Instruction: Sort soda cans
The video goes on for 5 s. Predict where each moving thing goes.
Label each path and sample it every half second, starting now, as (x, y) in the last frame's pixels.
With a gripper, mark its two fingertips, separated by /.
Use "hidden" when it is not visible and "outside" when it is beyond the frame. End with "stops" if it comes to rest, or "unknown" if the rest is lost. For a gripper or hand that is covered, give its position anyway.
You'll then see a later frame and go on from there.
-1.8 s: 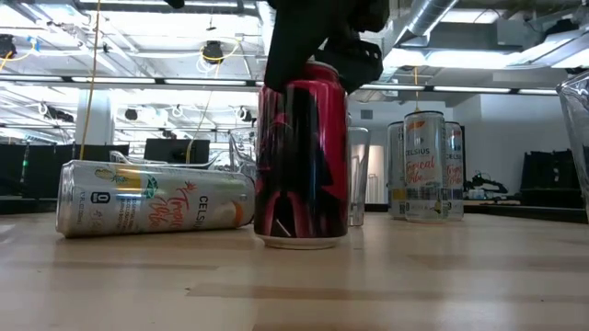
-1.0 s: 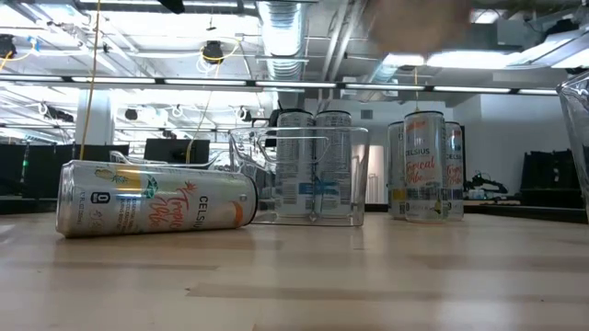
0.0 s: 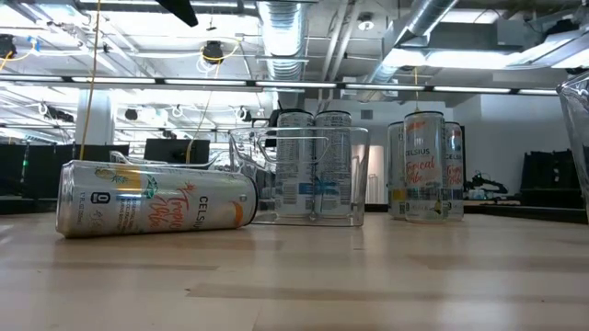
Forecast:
white Celsius Tropical Vibe can: (156, 199) (156, 199) (156, 199) (156, 199) (156, 199) (156, 199) (154, 198) (152, 198) (149, 196) (146, 170) (165, 78)
robot's left gripper: (197, 25)/outside (200, 29)/outside (199, 30)/outside (213, 22)/outside (214, 23)/outside (208, 27)/(223, 1) (196, 85)/(207, 62) (176, 170)/(188, 143) (161, 220)/(173, 209) (177, 191)/(181, 172) (259, 15)/outside

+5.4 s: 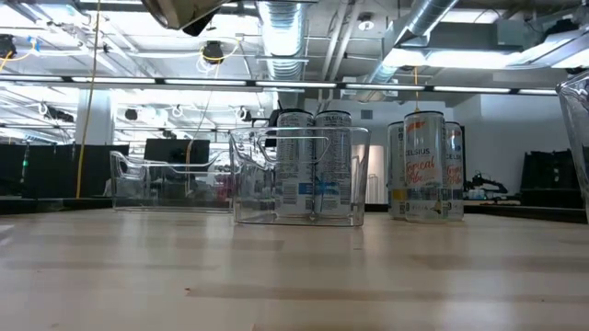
white Celsius Tropical Vibe can: (180, 4) (182, 2) (182, 2) hidden hidden (354, 26) (342, 134) (347, 130) (355, 125) stops
robot's left gripper: outside outside outside outside outside (236, 29)/outside outside outside outside (328, 0)/outside (374, 49)/outside
robot's right gripper: outside outside outside outside outside outside (286, 51)/(311, 92) (274, 45)/(311, 107) outside outside outside

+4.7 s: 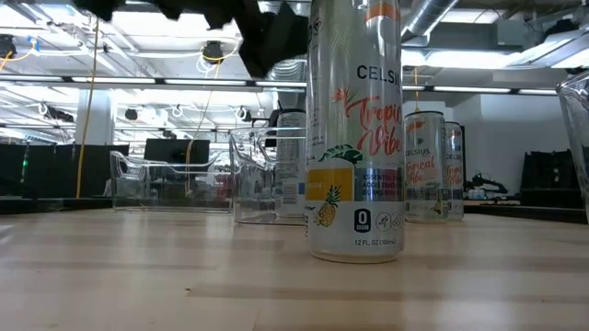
white Celsius Tropical Vibe can: (355, 125) (355, 125) (330, 71) (264, 20) (236, 56) (230, 134) (232, 161) (235, 172) stops
robot's left gripper: (350, 26)/outside (395, 65)/outside (375, 60)/(389, 9) outside (238, 28)/(255, 18) (230, 106)/(246, 100) (234, 138)/(248, 133) (239, 144)/(254, 142) (234, 134)/(254, 131) (214, 94)/(234, 87) (212, 82)/(227, 69)
robot's right gripper: outside outside outside outside outside outside outside outside/(400, 4) outside/(416, 31) (433, 50)/(457, 66) (438, 94)/(444, 102)

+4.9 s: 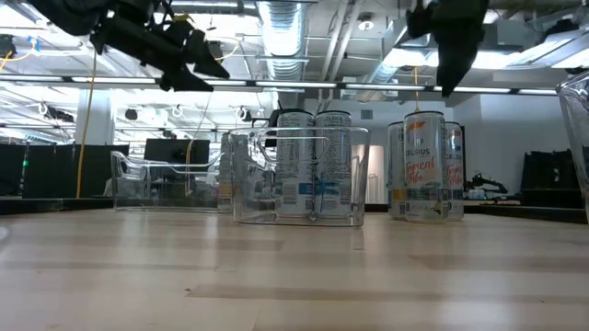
white Celsius Tropical Vibe can: (446, 171) (447, 171) (447, 171) (446, 171) (456, 159) (509, 116) (513, 109) (447, 122) (355, 138) (368, 129) (359, 115)
robot's left gripper: (213, 88)/(229, 77) (202, 74)/(216, 59) (199, 84)/(213, 69) (199, 83)/(213, 70) (199, 84)/(213, 69) (209, 64)/(221, 45) (222, 16)/outside (212, 9)/outside (193, 17)/outside (219, 4)/outside (235, 2)/outside
robot's right gripper: (439, 86)/(446, 95) (436, 107)/(441, 116) (430, 134)/(439, 138) (443, 146)/(454, 149) (449, 137)/(459, 139) (507, 80)/(519, 88) (540, 58)/(543, 77) (444, 71)/(429, 91) (359, 104)/(335, 108) (392, 76)/(351, 88) (400, 60)/(351, 77)

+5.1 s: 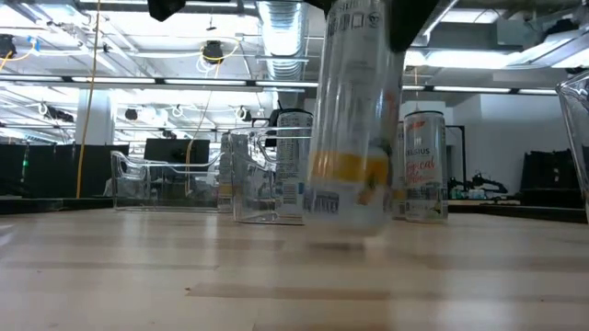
white Celsius Tropical Vibe can: (355, 112) (353, 121) (352, 127) (352, 127) (352, 127) (352, 127) (356, 127) (358, 125) (295, 38) (238, 50) (222, 107)
robot's left gripper: outside outside outside (332, 28)/outside (360, 57)/outside (361, 60)/outside (369, 66)/(366, 12) (372, 55)/(366, 13) outside (246, 13)/outside (226, 73)/(236, 65)
robot's right gripper: (399, 54)/(344, 75) (406, 31)/(354, 66) outside outside outside outside outside outside outside outside outside

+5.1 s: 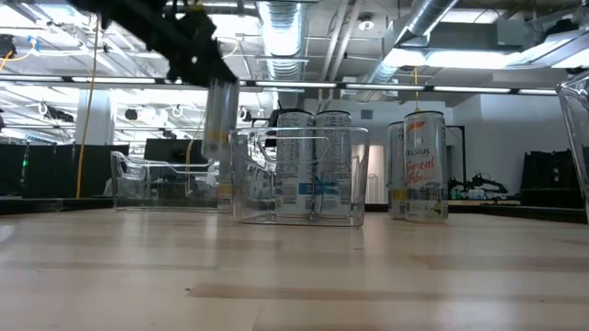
white Celsius Tropical Vibe can: (220, 119) (214, 163) (216, 169) stops
white Celsius Tropical Vibe can: (405, 170) (405, 170) (405, 170) (405, 170) (405, 170) (405, 170) (405, 170) (405, 170) (405, 170) (406, 170) (412, 99)
robot's left gripper: (225, 85)/(235, 78) (215, 125)/(226, 120) (217, 135)/(230, 129) (220, 131)/(232, 126) (218, 127)/(233, 119) (204, 96)/(217, 86) (189, 59)/(200, 35) (183, 64)/(192, 36) (183, 64)/(191, 37) (178, 73)/(187, 45) (178, 74)/(188, 44)
robot's right gripper: outside outside outside outside outside outside (345, 16)/(381, 35) (388, 110)/(421, 105) (388, 132)/(420, 131) (393, 148)/(414, 148) (403, 87)/(423, 93)

